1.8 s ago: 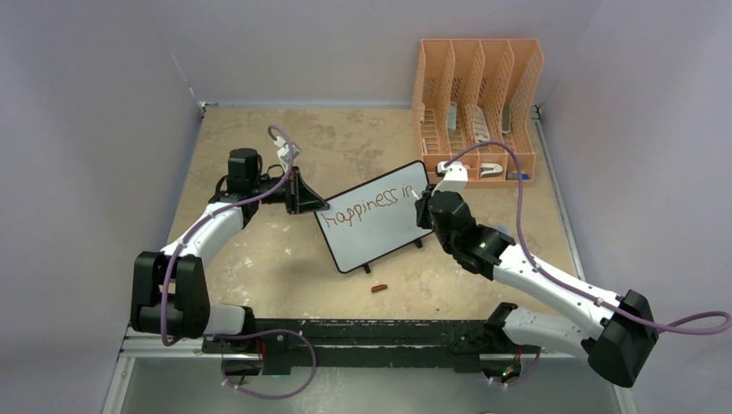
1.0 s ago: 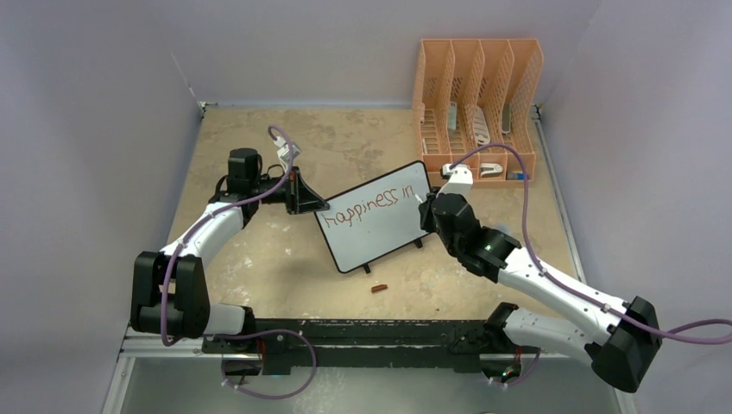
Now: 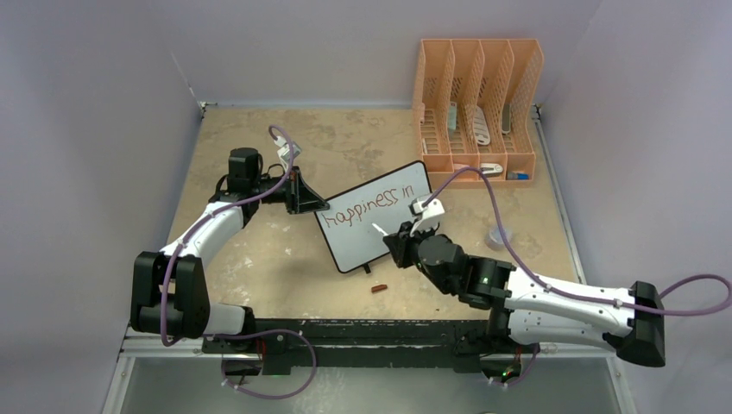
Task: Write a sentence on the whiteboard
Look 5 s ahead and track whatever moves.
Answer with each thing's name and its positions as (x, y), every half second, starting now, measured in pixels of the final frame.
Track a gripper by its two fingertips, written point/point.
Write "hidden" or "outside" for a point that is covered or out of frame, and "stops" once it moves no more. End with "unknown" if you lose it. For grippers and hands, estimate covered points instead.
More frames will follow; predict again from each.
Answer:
white marker pen: (390, 239) (372, 261) (360, 259) (352, 258) (349, 256) (350, 259) (351, 260) stops
robot's right gripper: (386, 236)/(389, 235) (368, 257)/(371, 256) (352, 254)/(355, 253) (347, 255)/(350, 254) (346, 254)/(348, 253) (346, 257)/(349, 255) (351, 259)/(353, 258) (352, 253)/(355, 252) stops

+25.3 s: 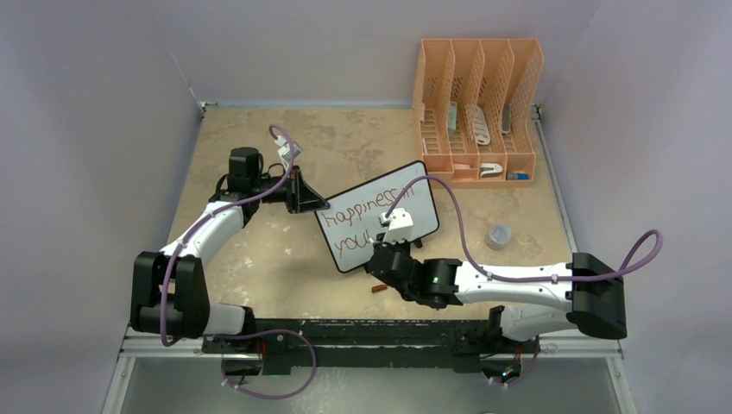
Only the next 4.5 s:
white marker pen: (379, 250) (379, 247) (379, 246) (381, 243) (386, 242) (394, 245) stops
robot's right gripper: (377, 248)/(380, 247) (376, 245)/(379, 244) (377, 243)/(380, 243) (379, 240)/(382, 240) (382, 238)/(384, 237) (392, 243)/(394, 242) (396, 240)/(398, 239) (395, 235)/(398, 235) (392, 235)/(394, 234) (390, 239)/(393, 238)

